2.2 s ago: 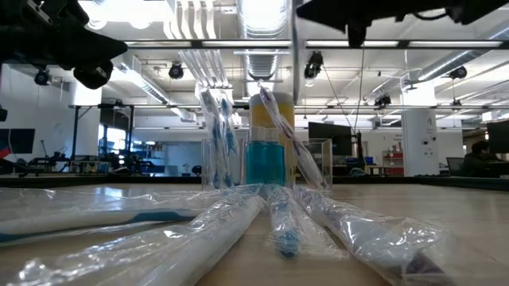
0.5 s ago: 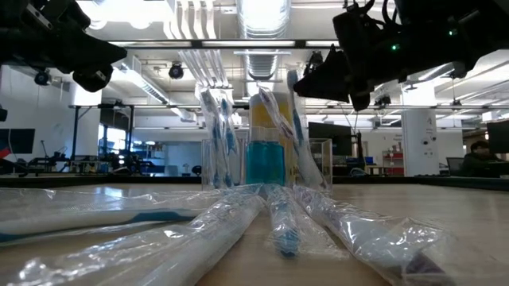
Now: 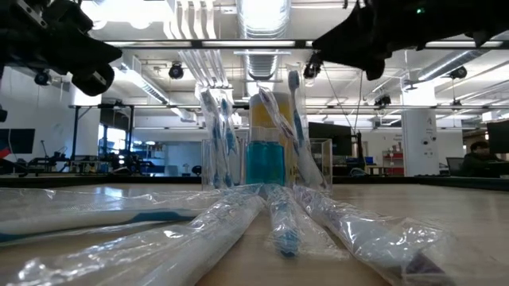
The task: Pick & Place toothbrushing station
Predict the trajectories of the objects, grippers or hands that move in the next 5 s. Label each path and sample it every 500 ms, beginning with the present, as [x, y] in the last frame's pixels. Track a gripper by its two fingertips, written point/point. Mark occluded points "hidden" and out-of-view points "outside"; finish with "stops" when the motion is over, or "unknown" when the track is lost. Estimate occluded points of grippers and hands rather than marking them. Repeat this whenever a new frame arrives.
wrapped blue toothbrush: [107, 215] [107, 215] [107, 215] [107, 215] [107, 211] [105, 187] [103, 164] [100, 132] [94, 68] [117, 34] [97, 34]
robot's left gripper: [120, 62]/[120, 61] [130, 73]/[129, 72] [131, 77]/[130, 75] [166, 128]/[159, 116] [201, 182]/[209, 182] [194, 210]/[199, 216] [180, 200]/[180, 200] [164, 90]/[164, 90] outside outside outside
robot's right gripper: [312, 49]/[315, 58] [337, 56]/[337, 58] [348, 58]/[348, 58] [344, 47]/[344, 47] [343, 50]/[343, 50] [343, 56]/[343, 56] stops

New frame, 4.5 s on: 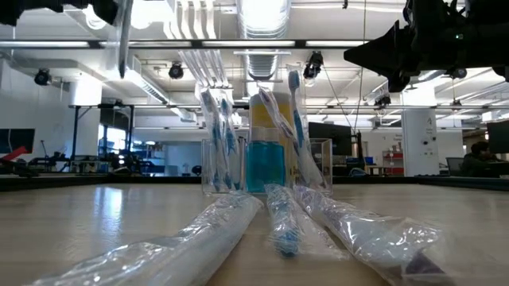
wrapped blue toothbrush: [122, 35] [95, 34] [86, 43] [95, 56] [96, 63] [105, 24] [180, 21] [213, 55] [224, 106] [231, 131] [231, 135]
robot's left gripper: outside outside [97, 3]/[97, 3] [102, 25]/[102, 25] [102, 32]/[102, 32] outside outside [206, 18]/[206, 18] [218, 64]/[218, 64] [226, 95]/[226, 95] [225, 113]/[225, 112]
robot's right gripper: [343, 56]/[343, 56] [343, 54]/[343, 54] [343, 55]/[343, 55] [343, 55]/[343, 56] [343, 55]/[343, 56] [342, 49]/[342, 49] [338, 37]/[338, 38] stops

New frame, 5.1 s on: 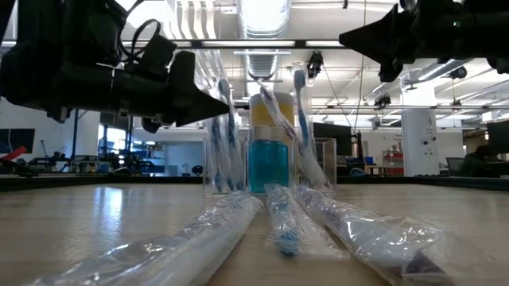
wrapped purple toothbrush: [369, 234] [369, 234] [369, 234] [369, 234] [369, 234] [369, 234] [370, 235] [345, 233] [355, 205] [377, 171] [385, 118]
wrapped blue toothbrush: [285, 222] [285, 222] [285, 222] [285, 222] [285, 222] [285, 222] [285, 222] [273, 222] [281, 220] [294, 218] [302, 217]
wrapped white toothbrush: [185, 246] [185, 246] [185, 246] [185, 246] [185, 246] [185, 246] [185, 246] [178, 247] [176, 247] stops
robot's left gripper: [225, 110]/[225, 109] [211, 110]/[217, 105] [182, 92]/[182, 80] [143, 11]/[137, 3] outside outside [67, 29]/[66, 28] [66, 35]/[64, 34] [65, 35]/[64, 34] [65, 38]/[64, 37] [65, 41]/[65, 40]
robot's right gripper: [338, 40]/[338, 40] [338, 43]/[338, 43] [340, 39]/[340, 39] [334, 45]/[334, 45] [314, 116]/[314, 117] [328, 148]/[341, 165] [322, 180]/[339, 196] [292, 195]/[312, 207] [311, 223]/[323, 225] [343, 199]/[344, 199] [328, 57]/[328, 57]

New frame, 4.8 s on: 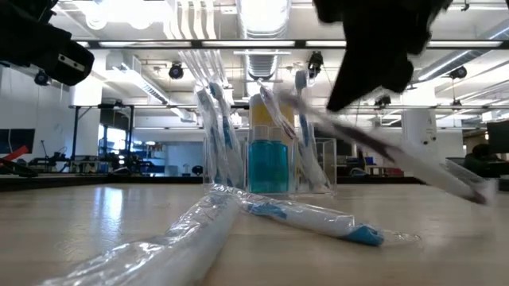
wrapped purple toothbrush: [390, 151] [377, 70] [381, 8] [436, 21] [433, 21] hidden [333, 17] [321, 38] [303, 75] [297, 100] [305, 111]
robot's left gripper: [66, 41]/[64, 40] [66, 41]/[64, 40] [67, 39]/[64, 38] [68, 39]/[65, 37] [71, 38]/[69, 37] [86, 44]/[86, 43] stops
robot's right gripper: [329, 115]/[329, 115] outside outside outside outside outside outside outside [293, 50]/[293, 50] [285, 79]/[285, 79] [302, 88]/[302, 88]

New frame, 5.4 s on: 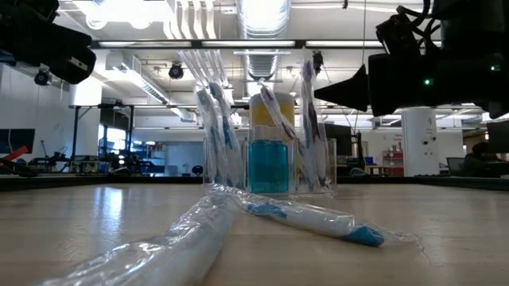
robot's left gripper: [86, 44]/[86, 44] [87, 43]/[86, 42] [88, 43]/[85, 41] [88, 40]/[86, 38] [92, 32]/[90, 31] [97, 35]/[97, 35] [97, 36]/[97, 36] [90, 31]/[87, 29] [89, 31]/[87, 29] [89, 41]/[86, 39] [88, 48]/[85, 46]
robot's right gripper: [314, 95]/[314, 95] [318, 117]/[318, 117] [318, 104]/[318, 104] [360, 13]/[357, 23] [396, 30]/[396, 30] [400, 54]/[400, 55] [387, 57]/[387, 57] [378, 42]/[377, 43] [300, 103]/[301, 108] [264, 178]/[297, 188] [296, 251]/[318, 246]

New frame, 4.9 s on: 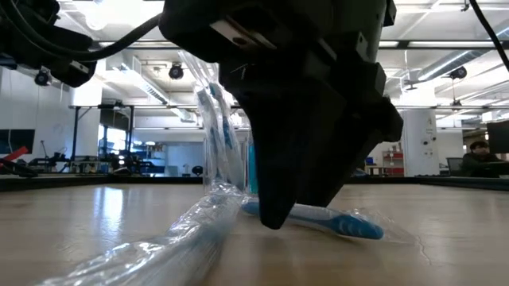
wrapped blue toothbrush: [302, 214] [309, 213] hidden hidden hidden hidden hidden [231, 38] [227, 35] [224, 32] [224, 30]
wrapped white toothbrush: [173, 248] [156, 248] stops
robot's left gripper: [88, 48]/[85, 46] [88, 47]/[86, 45] [88, 45]/[86, 43] [88, 36]/[85, 34] [88, 35]/[86, 33] [99, 30]/[95, 26] [127, 17]/outside [173, 4]/outside [206, 1]/outside outside outside
robot's right gripper: [285, 251]/[314, 246] [319, 230]/[320, 229] [276, 79]/[277, 80] outside outside [243, 14]/[243, 15] [234, 37]/[234, 39] [228, 41]/[228, 42] [224, 35]/[225, 36] [221, 31]/[222, 33] [221, 29]/[221, 30]

